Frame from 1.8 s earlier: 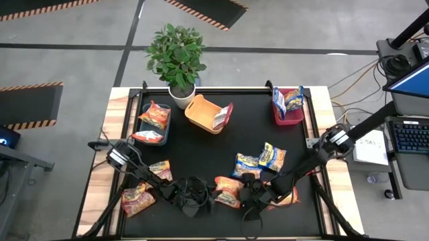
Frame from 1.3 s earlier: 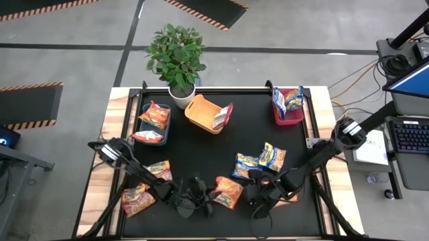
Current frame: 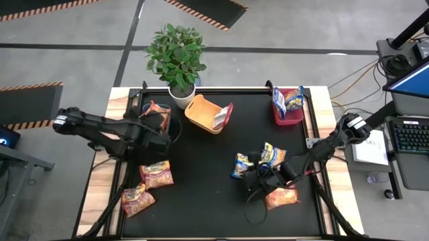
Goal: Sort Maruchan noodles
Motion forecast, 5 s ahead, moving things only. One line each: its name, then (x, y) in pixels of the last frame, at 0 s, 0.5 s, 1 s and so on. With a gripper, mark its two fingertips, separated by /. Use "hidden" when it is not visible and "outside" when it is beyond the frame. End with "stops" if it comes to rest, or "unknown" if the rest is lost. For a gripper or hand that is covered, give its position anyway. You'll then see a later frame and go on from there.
blue Maruchan noodle packet: (245, 167) (245, 167) (245, 167) (245, 167) (245, 167) (245, 167) (246, 167) (245, 167) (239, 169) (230, 173) (230, 175)
left gripper: (158, 125)/(162, 127) (159, 125)/(162, 127) (159, 125)/(163, 127) (159, 125)/(164, 127) (158, 125)/(164, 127) (159, 124)/(168, 127) (172, 138)/(179, 145) (190, 160)/(194, 168) (196, 168)/(200, 176) (205, 176)/(207, 183) (217, 177)/(218, 182)

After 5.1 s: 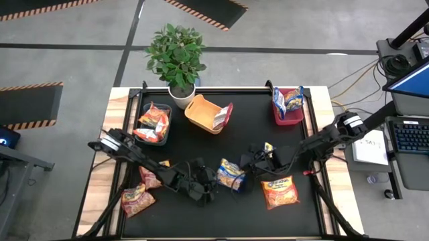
blue Maruchan noodle packet: (231, 175) (229, 175) (228, 175) (227, 175) (226, 175) (229, 168) (236, 150) (261, 121) (279, 105) (284, 104) (286, 104)
left gripper: (220, 177)/(221, 182) (220, 178)/(221, 182) (220, 178)/(221, 182) (220, 178)/(221, 182) (219, 178)/(220, 182) (216, 174)/(217, 180) (208, 166)/(211, 172) (204, 158)/(206, 165) (201, 153)/(203, 159) (198, 149)/(201, 155) (196, 146)/(199, 152)
right gripper: (239, 165)/(241, 171) (236, 163)/(239, 170) (230, 165)/(237, 172) (226, 167)/(234, 173) (226, 168)/(231, 172) (230, 162)/(234, 166) (239, 146)/(242, 150) (262, 120)/(265, 123) (277, 106)/(281, 108) (282, 105)/(286, 106) (283, 105)/(288, 105)

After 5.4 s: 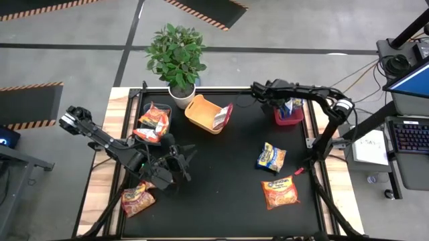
orange Maruchan noodle packet: (280, 192) (280, 192) (280, 192) (280, 192) (280, 192) (280, 192) (259, 189) (249, 187) stops
left gripper: (195, 145)/(197, 151) (195, 145)/(197, 151) (195, 145)/(197, 151) (196, 146)/(198, 152) (197, 148)/(199, 154) (198, 149)/(200, 155) (198, 151)/(200, 157) (199, 157)/(200, 163) (210, 171)/(211, 177) (220, 178)/(220, 185) (229, 184)/(229, 190)
right gripper: (283, 106)/(288, 106) (281, 106)/(289, 105) (280, 107)/(289, 105) (269, 117)/(278, 118) (267, 163)/(272, 168) (267, 184)/(269, 191) (252, 185)/(254, 191) (241, 189)/(243, 193) (259, 187)/(260, 193) stops

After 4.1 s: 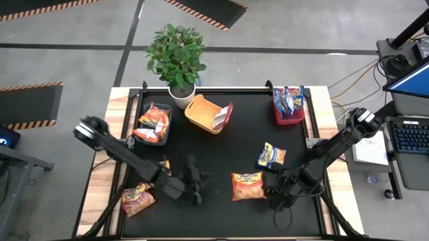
left gripper: (213, 174)/(213, 181) (222, 179)/(222, 186) (231, 185)/(230, 191) (236, 186)/(235, 193) (236, 187)/(236, 193) (235, 186)/(234, 193) (232, 186)/(232, 193) (231, 186)/(231, 193) (232, 186)/(232, 194) (232, 187)/(232, 195) (238, 191)/(237, 197)
right gripper: (264, 187)/(265, 193) (262, 186)/(263, 192) (259, 185)/(260, 191) (256, 185)/(258, 190) (253, 186)/(255, 189) stops

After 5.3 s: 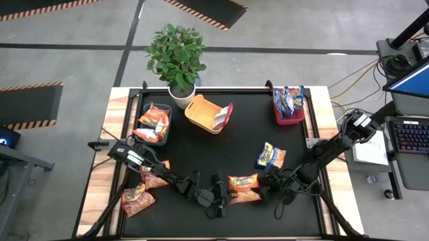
orange Maruchan noodle packet: (244, 188) (242, 189) (240, 191) (240, 192) (240, 194) stops
left gripper: (237, 191)/(237, 197) (237, 193)/(237, 198) (237, 194)/(237, 199) (233, 191)/(233, 198) (230, 189)/(229, 197) (231, 187)/(227, 196) stops
right gripper: (251, 188)/(253, 191) (248, 188)/(250, 191) (246, 188)/(248, 191) (245, 187)/(247, 190) (245, 186)/(247, 190) (246, 185)/(248, 191) (248, 185)/(250, 192) (253, 186)/(254, 194) (257, 187)/(258, 196) (253, 189)/(254, 197) (246, 192)/(248, 198)

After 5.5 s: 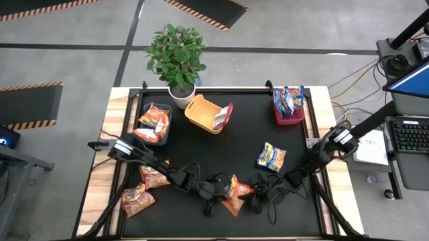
orange Maruchan noodle packet: (237, 195) (236, 193) (236, 193) (236, 194) (237, 195) (237, 195) (223, 177) (178, 136) (159, 119) (150, 111) (152, 114)
left gripper: (231, 190)/(227, 199) (227, 191)/(224, 198) (226, 191)/(224, 198) (228, 190)/(227, 199) (230, 193)/(233, 197) (231, 195)/(233, 197) (216, 177)/(217, 179) (172, 138)/(174, 141) (156, 124)/(159, 126) (148, 117)/(151, 119) (151, 120)/(154, 122)
right gripper: (239, 195)/(241, 198) (240, 195)/(242, 198) (240, 195)/(242, 198) (240, 196)/(242, 199) (240, 197)/(242, 199) (245, 189)/(241, 202) (253, 172)/(253, 191) (254, 159)/(255, 175) (253, 156)/(255, 173) (252, 153)/(254, 171) (252, 153)/(253, 169)

